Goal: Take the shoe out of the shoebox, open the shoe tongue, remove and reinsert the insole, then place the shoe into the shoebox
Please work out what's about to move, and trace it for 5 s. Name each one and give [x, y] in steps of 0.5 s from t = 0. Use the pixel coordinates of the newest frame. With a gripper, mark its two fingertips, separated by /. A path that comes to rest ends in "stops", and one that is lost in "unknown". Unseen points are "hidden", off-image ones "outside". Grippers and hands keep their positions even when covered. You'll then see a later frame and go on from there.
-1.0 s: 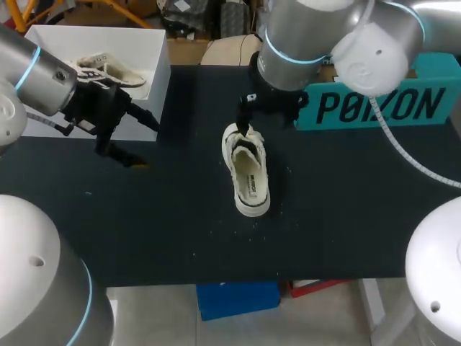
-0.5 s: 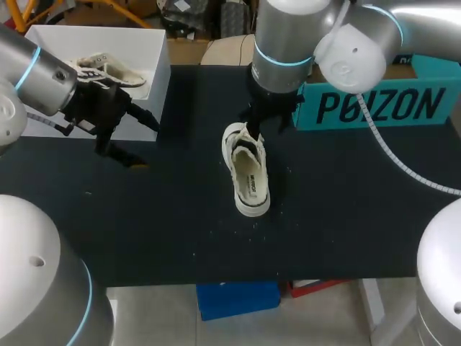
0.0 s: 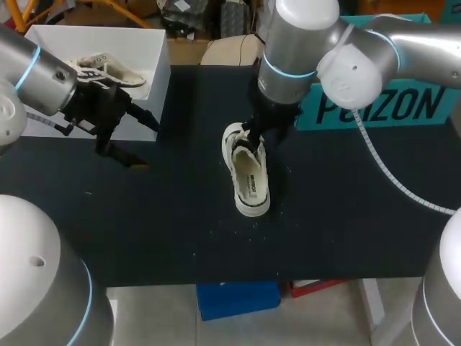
black and white canvas sneaker: [246, 169] [246, 169] [246, 169] [246, 167] [246, 160] [276, 124] [306, 99] [322, 86] [351, 64] [382, 40] [368, 41]
robot's right gripper: [255, 148]/[272, 143] [249, 162]/[264, 158] [250, 166]/[263, 163] [258, 167]/[263, 166] [255, 154]/[255, 154] [287, 115]/[287, 114] [315, 83]/[315, 82] [325, 73]/[325, 72] [359, 47]/[358, 47] [384, 23]/[384, 23] [370, 26]/[370, 26]

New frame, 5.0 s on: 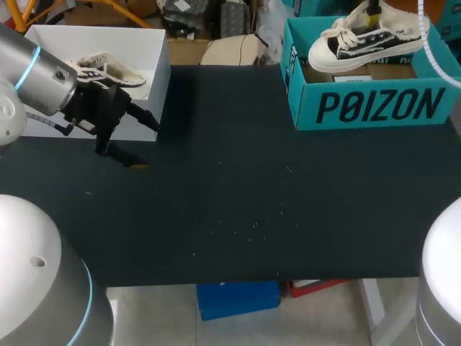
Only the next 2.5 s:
black and white canvas sneaker: [368, 41] [368, 46] [369, 51] [367, 58] [365, 68] [364, 76]
robot's right gripper: [370, 26]/[370, 26] [373, 31]/[373, 31] [371, 40]/[371, 39] [370, 48]/[370, 48] [367, 60]/[367, 60] [366, 72]/[366, 71]

